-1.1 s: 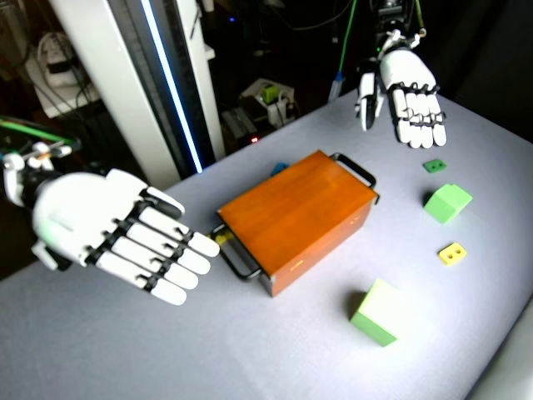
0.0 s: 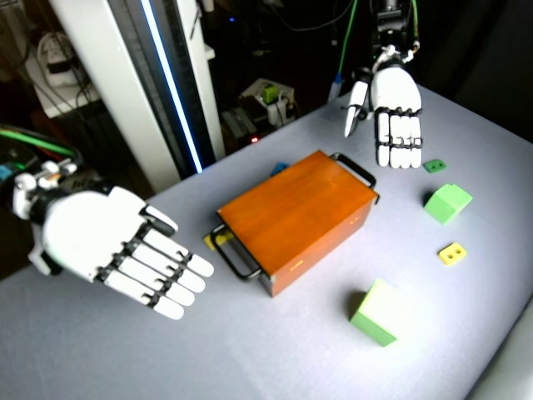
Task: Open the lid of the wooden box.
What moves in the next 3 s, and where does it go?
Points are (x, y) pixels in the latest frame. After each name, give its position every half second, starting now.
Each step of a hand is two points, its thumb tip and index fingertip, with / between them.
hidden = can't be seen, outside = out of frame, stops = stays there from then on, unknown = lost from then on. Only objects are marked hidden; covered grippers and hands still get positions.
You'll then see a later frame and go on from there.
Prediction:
wooden box with hinged lid: (297, 220) (297, 220) (297, 220) (298, 217) (309, 222) (329, 249) (330, 260)
left robot hand: (176, 231)/(211, 272) (178, 237)/(214, 278) (187, 235)/(223, 275) (194, 227)/(232, 266) (200, 218)/(239, 256) (205, 220)/(245, 260) (206, 216)/(246, 253)
right robot hand: (346, 135)/(383, 165) (336, 139)/(366, 174) (329, 141)/(357, 177) (329, 138)/(357, 174) (338, 131)/(372, 164) (352, 132)/(391, 156) (364, 132)/(407, 148)

